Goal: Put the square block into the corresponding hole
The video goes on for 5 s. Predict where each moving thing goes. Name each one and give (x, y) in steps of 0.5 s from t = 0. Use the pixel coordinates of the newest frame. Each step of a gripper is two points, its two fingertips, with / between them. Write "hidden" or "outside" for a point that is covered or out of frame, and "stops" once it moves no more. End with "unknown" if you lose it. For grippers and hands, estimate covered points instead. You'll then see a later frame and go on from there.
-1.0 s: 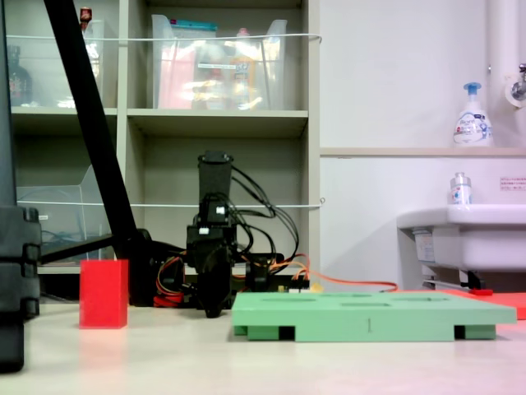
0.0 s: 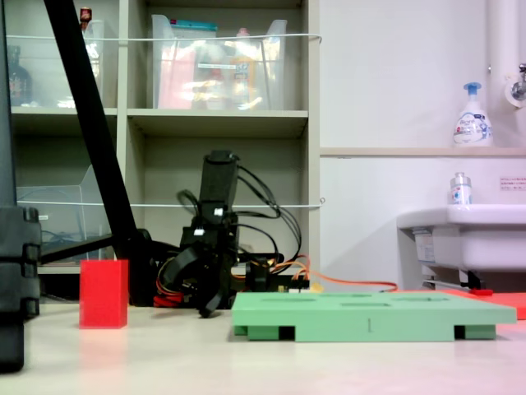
red square block: (104, 294) (104, 294) (104, 294) (104, 294) (104, 294) (115, 292) (123, 290) (141, 262) (227, 228) (290, 232) (327, 252)
black robot gripper: (168, 286)/(204, 315) (146, 216)/(193, 230) (100, 197)/(171, 225) (63, 226)/(151, 260) (57, 266)/(143, 287) (80, 284)/(144, 288) (95, 285)/(149, 285) (118, 252)/(168, 256) (203, 225)/(252, 228) (264, 233)/(317, 231) (299, 254)/(353, 249)

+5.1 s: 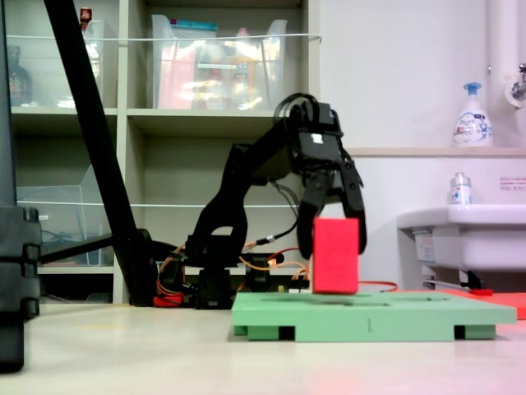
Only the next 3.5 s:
red square block: (334, 256) (354, 262) (366, 285) (365, 297) stops
black robot gripper: (306, 258)/(361, 253) (324, 267)/(379, 260) (335, 291)/(391, 283) (327, 275)/(389, 274) (333, 153)/(339, 152) (197, 108)/(202, 108) (209, 314)/(213, 316) (209, 314)/(212, 316)

